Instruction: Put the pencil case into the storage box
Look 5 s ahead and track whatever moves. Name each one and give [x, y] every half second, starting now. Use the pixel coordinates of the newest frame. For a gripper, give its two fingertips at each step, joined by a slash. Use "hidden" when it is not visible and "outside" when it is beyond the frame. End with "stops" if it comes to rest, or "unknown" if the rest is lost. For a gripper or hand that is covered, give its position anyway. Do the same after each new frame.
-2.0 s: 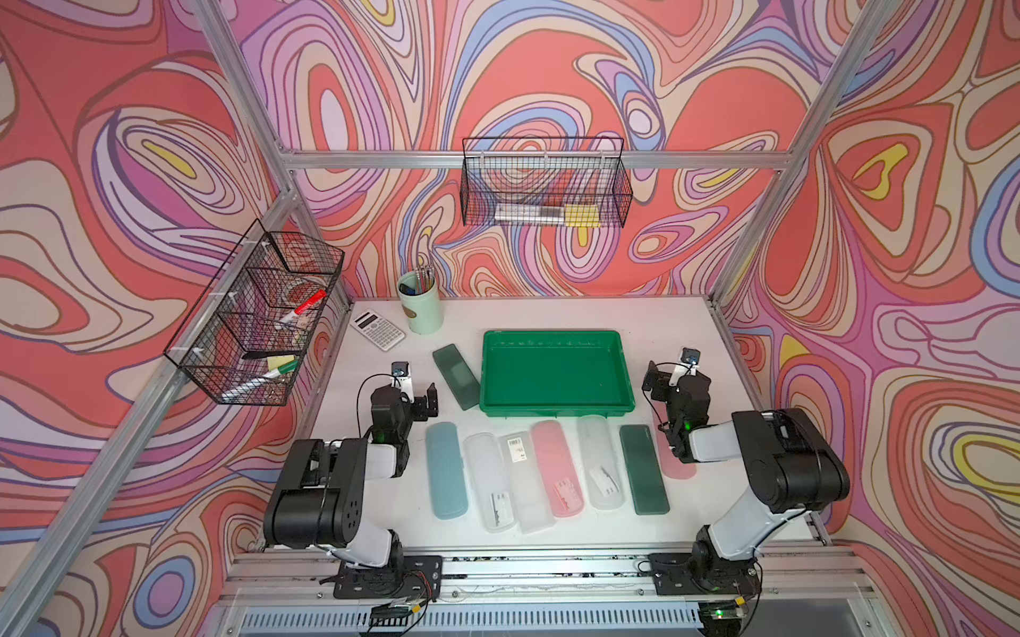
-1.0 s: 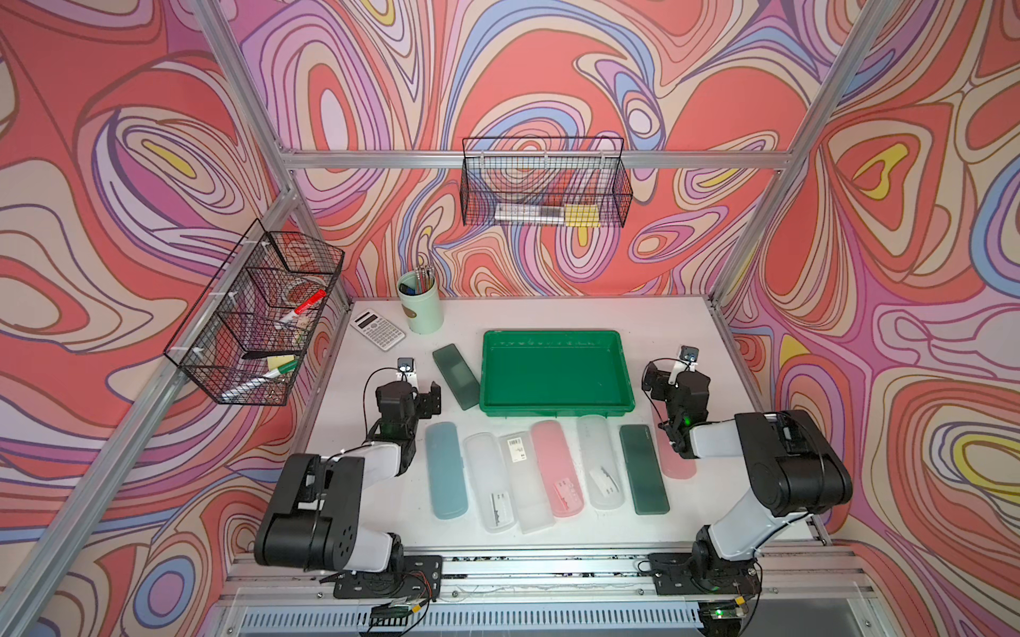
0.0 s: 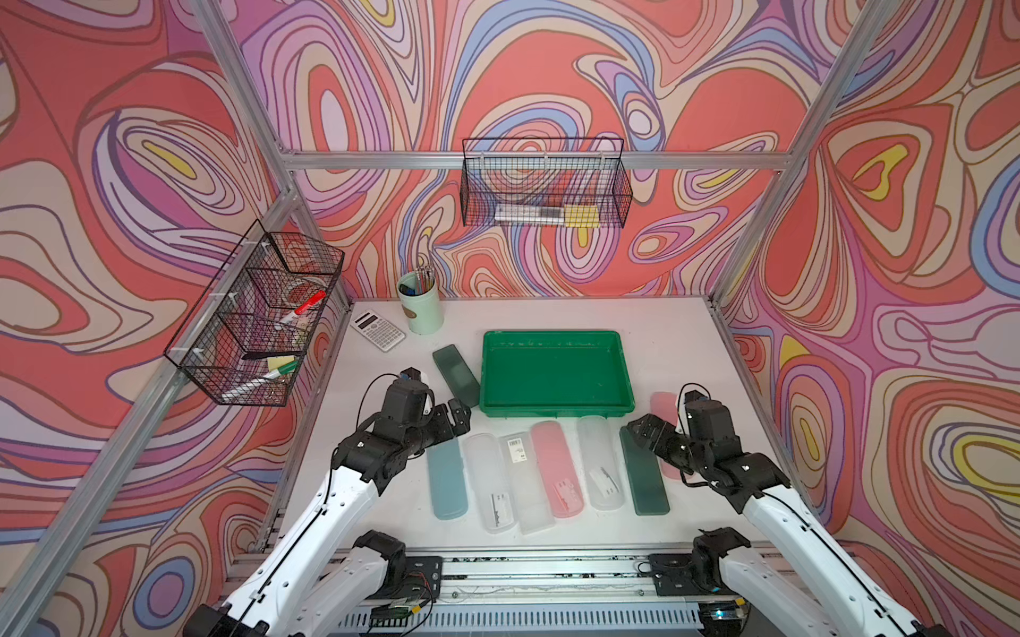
dark green pencil case: [644, 468] [644, 468] [644, 468] [645, 467] [648, 467] [641, 445] [626, 410] [610, 374] [586, 361] [556, 364] [525, 367]
robot's left gripper: [435, 422]/[469, 408] [452, 430]/[485, 415] [458, 430]/[491, 416] [462, 429]/[495, 415] [464, 428]/[496, 414] [465, 423]/[497, 410] [467, 405]/[500, 392] [450, 374]/[486, 361] [450, 381]/[483, 367] [455, 387]/[486, 372] [455, 396]/[486, 380]
robot's right gripper: [630, 426]/[663, 443] [630, 459]/[668, 475] [631, 477]/[670, 491] [628, 483]/[666, 495] [628, 481]/[659, 490] [639, 472]/[671, 483] [645, 444]/[677, 456] [614, 389]/[647, 393] [548, 371]/[576, 373] [515, 382]/[541, 384] [498, 385]/[529, 386]

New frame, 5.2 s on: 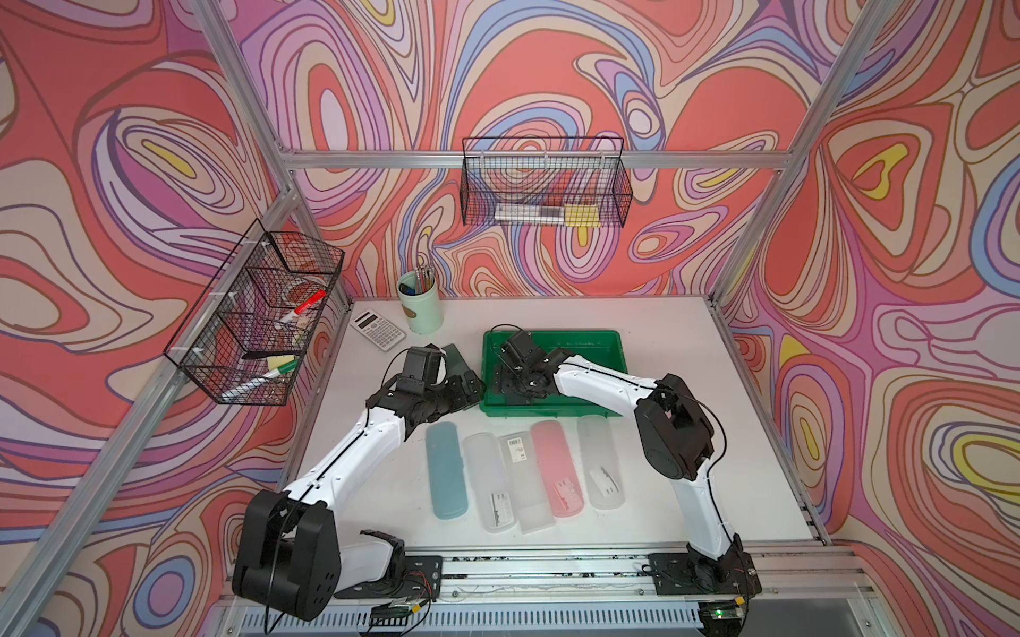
robot's left gripper: [453, 400]/[485, 384] [454, 413]/[484, 398] [457, 421]/[486, 405] [457, 419]/[486, 403] [462, 423]/[490, 406] [480, 441]/[510, 427] [480, 448]/[511, 435] [486, 445]/[518, 432] [454, 440]/[490, 427] [458, 455]/[494, 444] [461, 457]/[497, 447]
robot's right gripper: [495, 383]/[525, 385] [509, 375]/[537, 377] [501, 379]/[526, 382] [490, 372]/[514, 378] [514, 351]/[545, 357] [624, 413]/[666, 424] [639, 424]/[677, 442] [631, 435]/[664, 452] [597, 458]/[629, 466] [588, 481]/[626, 485] [590, 491]/[629, 494]

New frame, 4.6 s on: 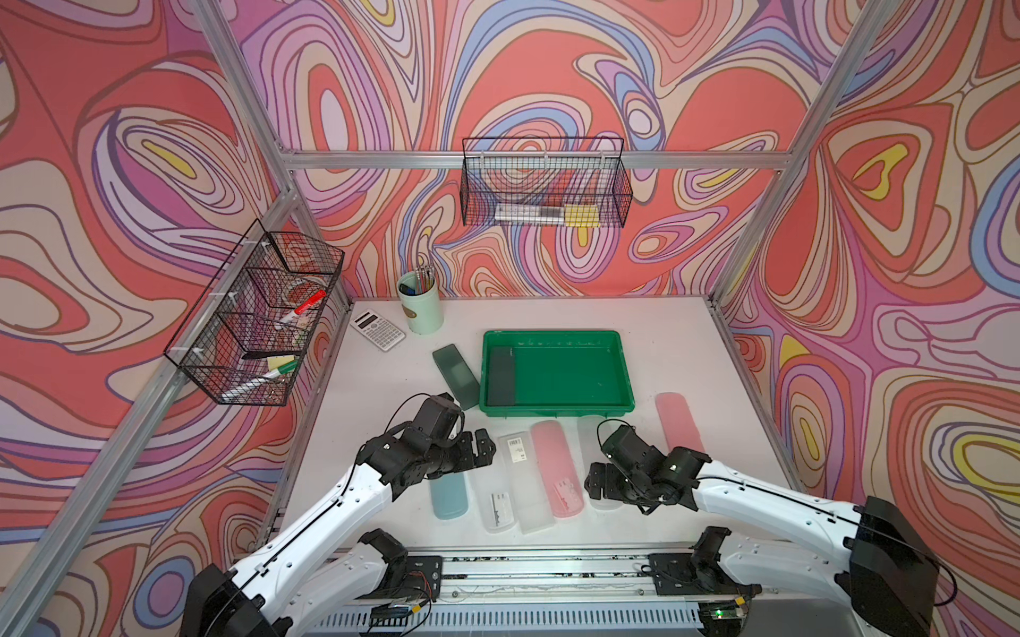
frosted clear pencil case: [599, 462] [599, 462] [599, 462] [599, 463] [595, 463] [591, 457] [585, 425] [571, 377] [543, 365] [539, 367] [534, 368]
robot's left gripper: [459, 457]/[496, 446] [461, 457]/[497, 447] [462, 435]/[499, 429] [470, 391]/[509, 396] [471, 383]/[510, 389] [477, 376]/[515, 382] [490, 349]/[528, 353] [485, 338]/[520, 338] [477, 347]/[512, 345] [481, 347]/[515, 345] [475, 363]/[508, 359]
robot's right gripper: [587, 485]/[625, 489] [590, 491]/[629, 494] [589, 492]/[624, 493] [594, 500]/[627, 497] [593, 510]/[628, 504] [590, 505]/[625, 498] [576, 475]/[612, 469] [561, 415]/[594, 413] [529, 385]/[558, 383] [529, 387]/[556, 386] [524, 388]/[551, 388]

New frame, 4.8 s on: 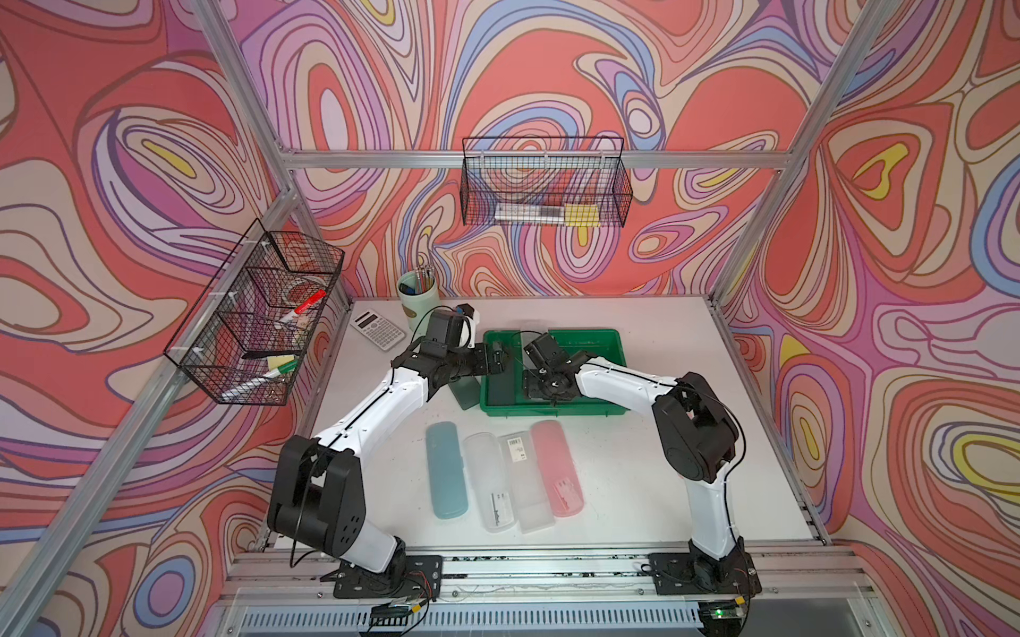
robot's left gripper: [477, 356]/[510, 353] [476, 362]/[508, 358] [475, 361]/[508, 357] [474, 361]/[507, 357] [469, 384]/[502, 377] [468, 387]/[501, 379] [469, 397]/[501, 387] [471, 406]/[504, 396] [465, 426]/[497, 417] [472, 423]/[503, 417] [470, 431]/[501, 425]
robot's right gripper: [525, 388]/[552, 388] [524, 391]/[551, 391] [521, 399]/[549, 399] [515, 396]/[547, 396] [533, 385]/[560, 388] [518, 385]/[543, 386] [516, 380]/[544, 378] [545, 360]/[580, 359] [598, 393]/[640, 394] [628, 433]/[672, 443] [635, 439]/[677, 455]

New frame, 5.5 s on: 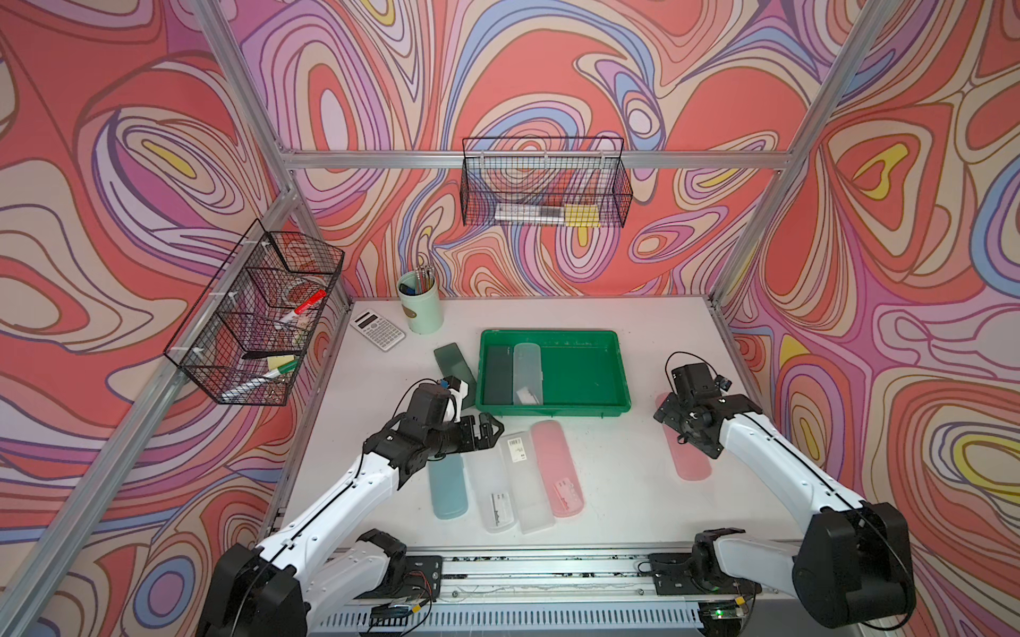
pink pencil case: [682, 436] [682, 436] [679, 435] [667, 434] [655, 435] [655, 435] [655, 435] [653, 433] [664, 421] [679, 391] [632, 361]
robot's left gripper: [472, 432]/[503, 426] [478, 431]/[508, 424] [479, 430]/[509, 424] [479, 429]/[509, 423] [479, 429]/[509, 422] [476, 424]/[507, 418] [476, 423]/[507, 417] [478, 415]/[509, 410] [485, 396]/[515, 390] [501, 370]/[530, 362] [510, 354]/[540, 349]
robot's right gripper: [666, 415]/[705, 439] [686, 413]/[723, 438] [679, 412]/[709, 438] [663, 418]/[688, 445] [650, 434]/[682, 459] [640, 447]/[676, 467] [635, 449]/[672, 465] [636, 448]/[667, 460] [646, 441]/[678, 454] [653, 406]/[687, 418] [601, 366]/[632, 370]

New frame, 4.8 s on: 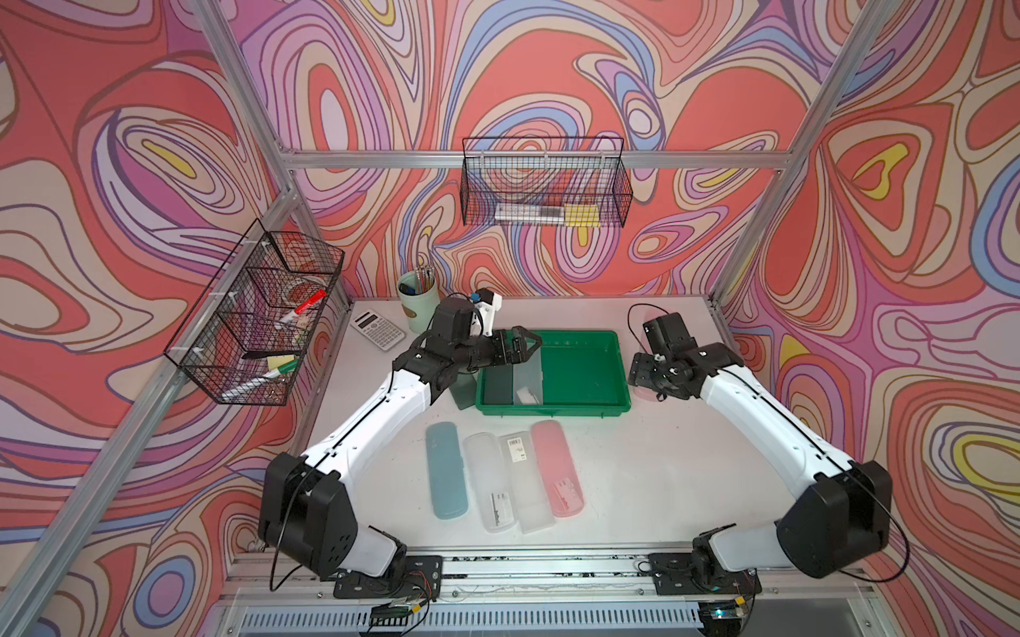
pink pencil case: [665, 360] [583, 361] [569, 371] [564, 374] [562, 374] stops
robot's left gripper: [512, 346]/[540, 341] [494, 391]/[524, 383] [495, 385]/[523, 375] [495, 378]/[523, 369] [492, 385]/[520, 375] [496, 400]/[523, 391] [508, 412]/[536, 407] [503, 411]/[531, 406] [489, 424]/[519, 420] [486, 435]/[516, 430] [500, 447]/[531, 443]
robot's right gripper: [634, 374]/[667, 381] [568, 375]/[598, 375] [556, 387]/[584, 386] [550, 393]/[578, 393] [544, 389]/[576, 389] [557, 371]/[584, 376] [554, 373]/[576, 378] [547, 372]/[568, 377] [549, 364]/[575, 371] [560, 390]/[591, 392] [572, 450]/[604, 451]

